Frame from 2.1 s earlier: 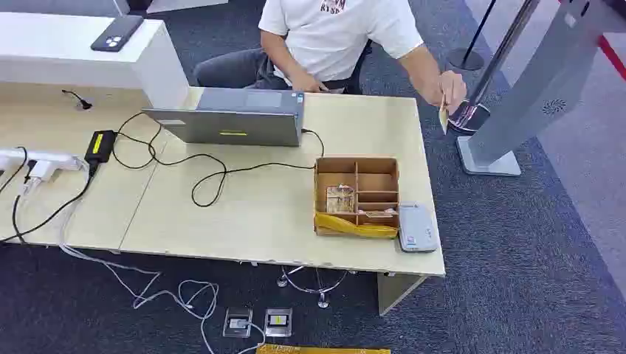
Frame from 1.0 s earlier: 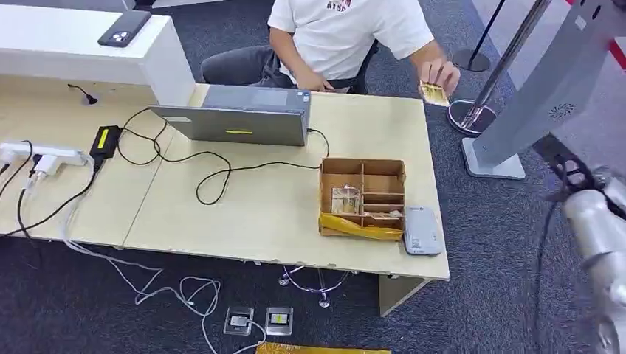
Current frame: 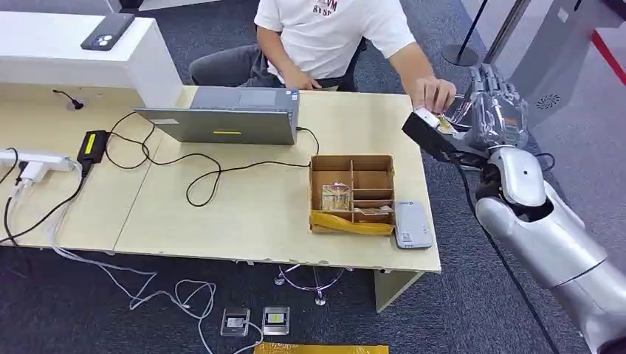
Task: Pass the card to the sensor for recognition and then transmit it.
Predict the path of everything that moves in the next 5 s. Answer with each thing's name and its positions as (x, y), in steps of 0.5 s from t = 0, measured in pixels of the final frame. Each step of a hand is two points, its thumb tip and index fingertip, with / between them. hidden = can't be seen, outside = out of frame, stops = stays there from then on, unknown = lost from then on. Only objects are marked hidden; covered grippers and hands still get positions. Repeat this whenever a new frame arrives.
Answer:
yellow printed card: (441, 121) (424, 123) (421, 131) hidden hidden hidden hidden hidden hidden hidden hidden
robot hand: (453, 119)/(474, 68) (430, 130)/(438, 82) (420, 122)/(433, 80) (420, 119)/(434, 78) (453, 156)/(468, 130) (445, 194)/(461, 166) (429, 201)/(442, 174) (420, 202)/(433, 176) (433, 181)/(446, 154) (445, 159)/(460, 132) (456, 123)/(475, 88)
seated person's right hand (as seen in image): (420, 109)/(428, 111) (407, 119)/(415, 120) (394, 121)/(404, 120) (391, 145)/(400, 151) (370, 149)/(380, 154) (370, 151)/(379, 156) (372, 151)/(380, 156) (373, 152)/(381, 156) (373, 152)/(381, 156) (373, 152)/(382, 156) (393, 146)/(403, 153)

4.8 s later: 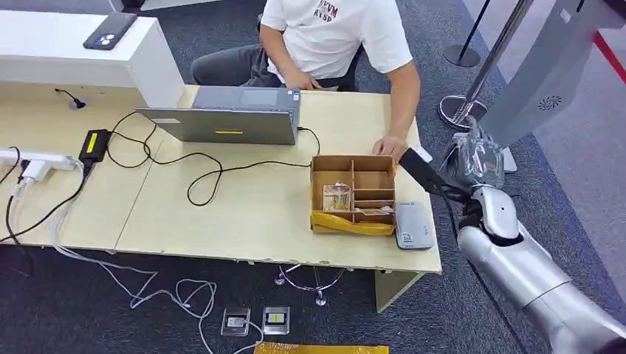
yellow printed card: hidden hidden hidden (353, 128) (338, 129) stops
robot hand: (453, 147)/(468, 118) (453, 98)/(477, 56) (434, 97)/(454, 54) (450, 115)/(465, 70) (389, 176)/(393, 122) (378, 207)/(380, 150) (372, 223)/(379, 164) (367, 231)/(376, 172) (370, 234)/(378, 178) (376, 235)/(383, 182) (384, 203)/(392, 179)
seated person's right hand (as seen in image): (374, 152)/(382, 156) (415, 134)/(425, 139) (410, 110)/(419, 106) (345, 128)/(350, 135) (339, 148)/(346, 154) (337, 149)/(344, 154) stops

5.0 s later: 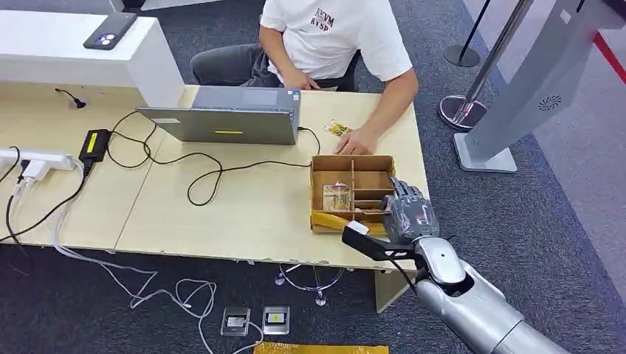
cardboard box with dividers: (353, 195) (353, 199) (353, 202) (353, 202) (353, 202) (353, 202) (353, 202) (353, 202) (353, 202) (353, 205) (354, 208)
robot hand: (384, 203)/(392, 179) (381, 203)/(388, 178) (379, 201)/(386, 173) (377, 203)/(387, 164) (381, 207)/(393, 153) (363, 215)/(364, 158) (348, 235)/(341, 172) (348, 243)/(343, 185) (355, 243)/(351, 190) (358, 232)/(356, 188) (361, 220)/(361, 186)
seated person's left hand (as seen in image): (320, 87)/(311, 93) (320, 87)/(311, 93) (320, 87)/(311, 93) (320, 87)/(311, 93) (320, 87)/(311, 93) (320, 87)/(311, 93) (320, 87)/(311, 93) (320, 87)/(311, 93) (320, 87)/(311, 93) (305, 85)/(296, 91) (290, 84)/(280, 89)

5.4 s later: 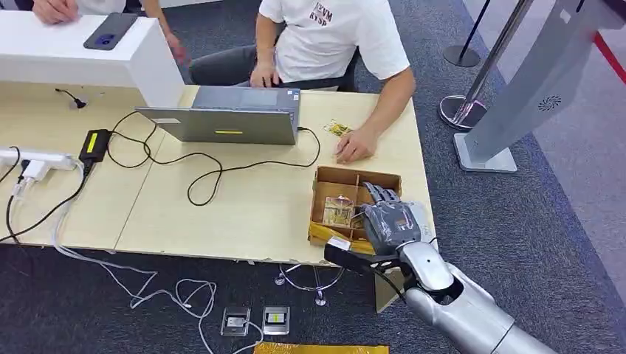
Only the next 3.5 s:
brown card: hidden hidden (409, 118) (408, 103) (391, 112) (380, 156) (375, 217) (374, 219)
robot hand: (363, 211)/(365, 184) (389, 158)/(398, 125) (410, 111)/(425, 73) (415, 98)/(432, 54) (433, 117)/(460, 60) (495, 175)/(529, 117) (572, 244)/(607, 198) outside
seated person's left hand (as seen in image): (278, 82)/(268, 88) (268, 80)/(255, 86) (260, 78)/(245, 84) (260, 78)/(245, 84) (261, 78)/(246, 84) (262, 80)/(246, 85) (260, 82)/(243, 86) (256, 81)/(241, 85)
seated person's right hand (as seen in image): (336, 152)/(339, 160) (376, 134)/(374, 146) (407, 116)/(401, 131) (404, 104)/(398, 117) (393, 103)/(390, 117) (384, 146)/(389, 157) (376, 190)/(392, 196) (369, 157)/(386, 164)

